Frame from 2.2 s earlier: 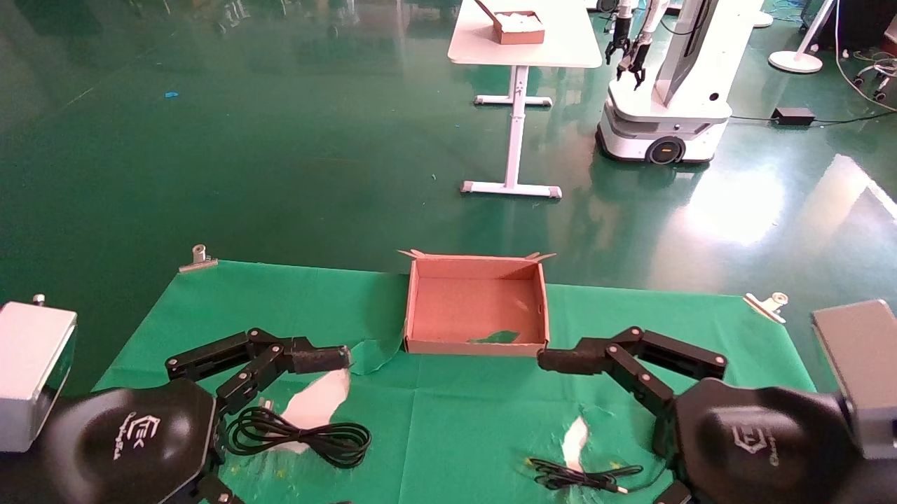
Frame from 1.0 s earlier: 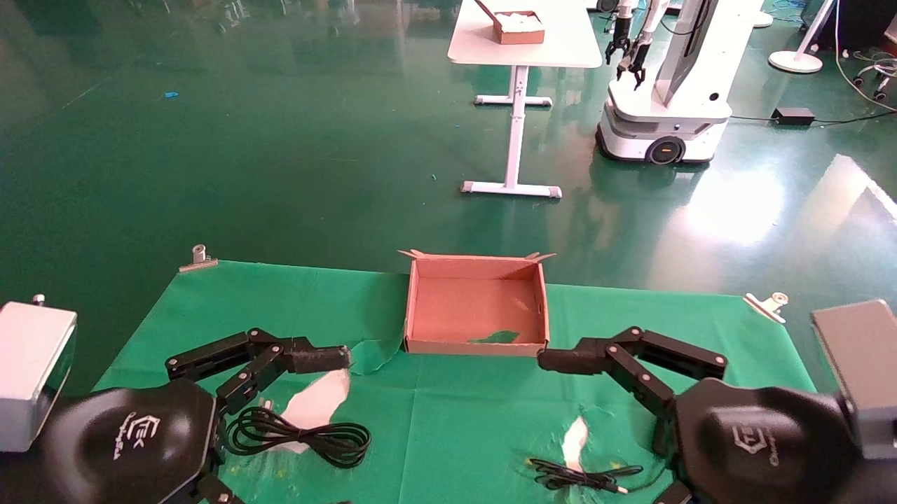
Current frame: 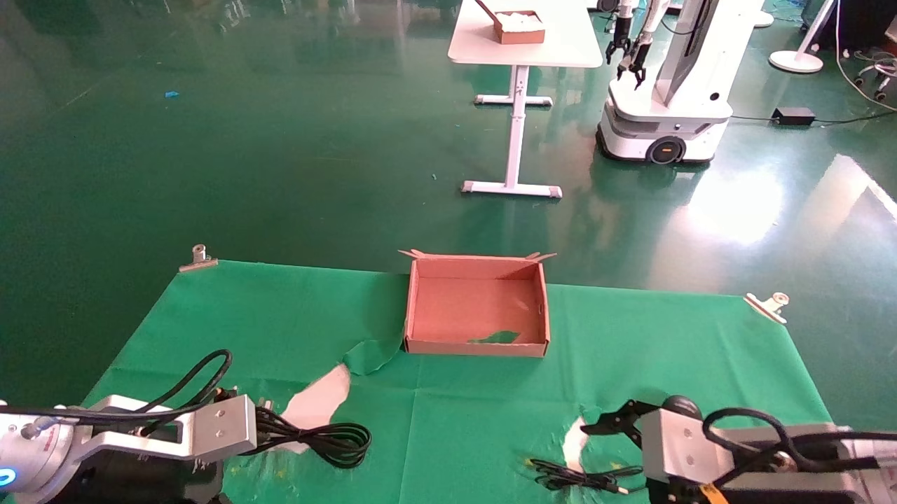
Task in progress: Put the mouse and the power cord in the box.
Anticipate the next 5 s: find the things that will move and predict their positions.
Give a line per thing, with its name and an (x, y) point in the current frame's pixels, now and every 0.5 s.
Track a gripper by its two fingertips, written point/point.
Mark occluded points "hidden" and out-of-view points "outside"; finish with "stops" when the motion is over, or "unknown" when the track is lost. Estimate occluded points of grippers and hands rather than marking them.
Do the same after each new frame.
coiled black power cord: (297, 438) (297, 438) (297, 438) (297, 438) (297, 438) (297, 438) (297, 438) (297, 438) (298, 432) (300, 424) (307, 418)
robot's left gripper: outside/(277, 460) (286, 488)/(289, 423) (292, 448)/(299, 391) (295, 450)/(301, 394) (302, 450)/(306, 395) (303, 451)/(306, 397) (303, 451)/(306, 397) (303, 450)/(306, 398) (305, 443)/(307, 406) (307, 431)/(308, 416) (312, 424)/(312, 417)
robot's right gripper: outside/(587, 434) outside/(587, 429) (594, 503)/(599, 426) outside/(599, 429) (596, 502)/(601, 427) (581, 477)/(580, 414) (578, 483)/(574, 424) (579, 482)/(574, 425) (576, 476)/(572, 431) (572, 464)/(570, 444) (571, 455)/(571, 449)

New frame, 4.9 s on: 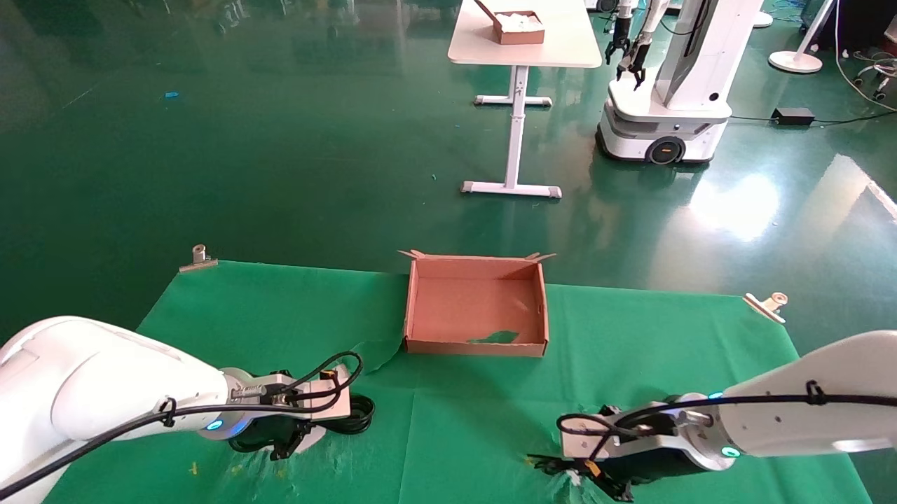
coiled black power cord: (301, 423) (353, 379) (469, 284) (474, 298) (480, 305) (498, 333) stops
black wired mouse: (649, 441) (661, 424) (688, 360) (691, 330) (686, 329) (676, 326) (582, 271) (524, 273) (474, 289) (466, 295) (470, 297)
robot's left gripper: (309, 427)/(309, 419) (363, 376)/(363, 368) (446, 296)/(445, 288) (466, 299)/(466, 292) (473, 303)/(473, 293) (444, 295)/(441, 273) (330, 280)/(316, 243) (315, 287)/(297, 242) stops
robot's right gripper: (571, 458)/(570, 451) (589, 397)/(589, 393) (651, 293)/(652, 289) (675, 275)/(676, 271) (666, 273)/(667, 269) (651, 265)/(652, 261) (565, 210)/(566, 206) (466, 218)/(466, 214) (471, 262)/(470, 258) (473, 265)/(472, 256) (470, 293)/(469, 265)

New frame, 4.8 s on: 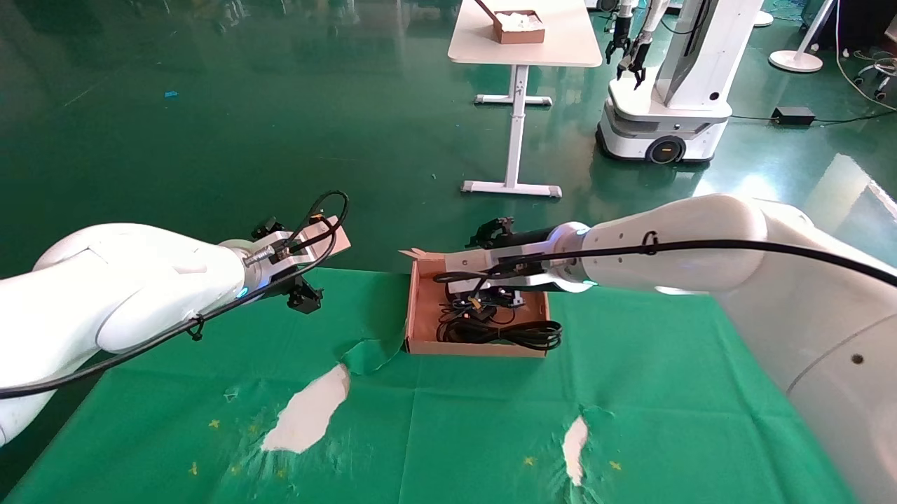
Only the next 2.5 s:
robot's left gripper: (314, 288)/(295, 242) (314, 288)/(295, 242) (316, 302)/(297, 257) (346, 388)/(322, 346) (388, 443)/(364, 398) (404, 458)/(384, 395)
robot's right gripper: (472, 275)/(471, 256) (464, 324)/(470, 282) (463, 355)/(482, 298) (484, 383)/(507, 312) (533, 457)/(545, 349) (547, 482)/(554, 361)

